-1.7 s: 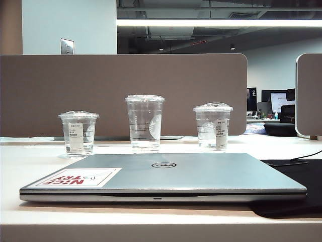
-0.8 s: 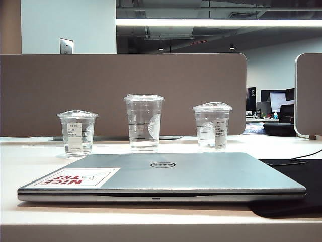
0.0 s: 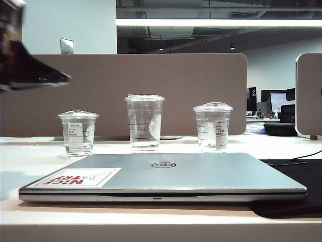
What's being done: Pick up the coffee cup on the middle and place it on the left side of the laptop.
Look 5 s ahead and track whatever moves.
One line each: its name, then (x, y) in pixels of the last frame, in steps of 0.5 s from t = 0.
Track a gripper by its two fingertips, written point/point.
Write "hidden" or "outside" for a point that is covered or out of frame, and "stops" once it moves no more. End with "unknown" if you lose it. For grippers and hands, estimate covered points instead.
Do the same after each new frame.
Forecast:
robot's left gripper: (69, 78)/(70, 77) (120, 125)/(130, 124) (124, 136)/(139, 139) (130, 137)/(145, 139) (140, 130)/(155, 135) (143, 133)/(158, 136) (144, 133)/(159, 135) (144, 133)/(159, 135) (145, 133)/(160, 134) (146, 128)/(161, 127) (148, 131)/(163, 132)

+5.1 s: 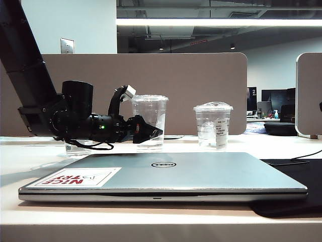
tall clear plastic coffee cup with lid: (149, 123) (150, 123) (151, 122) (150, 112) (129, 86) (94, 93) (61, 107) (42, 117) (44, 128) (45, 131) (42, 131)
robot's left gripper: (148, 131)/(163, 131) (151, 131)/(166, 131) (154, 128)/(163, 128) (155, 117)/(161, 115) (141, 95)/(146, 92) (91, 96)/(102, 94) (68, 119)/(83, 118) (44, 122)/(60, 121) (47, 136)/(62, 134) (43, 139)/(68, 136) (27, 134)/(52, 128)
robot's right gripper: outside outside outside outside outside outside (309, 114)/(309, 114) (300, 118)/(300, 118) stops

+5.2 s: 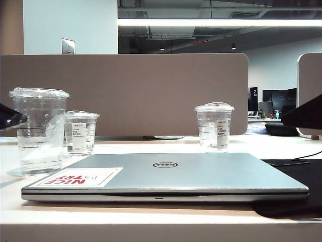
robot's left gripper: outside/(28, 118) outside/(14, 99) outside outside outside outside outside outside outside outside outside
robot's right gripper: (300, 117)/(300, 117) (301, 114)/(301, 114) outside outside outside outside outside stops

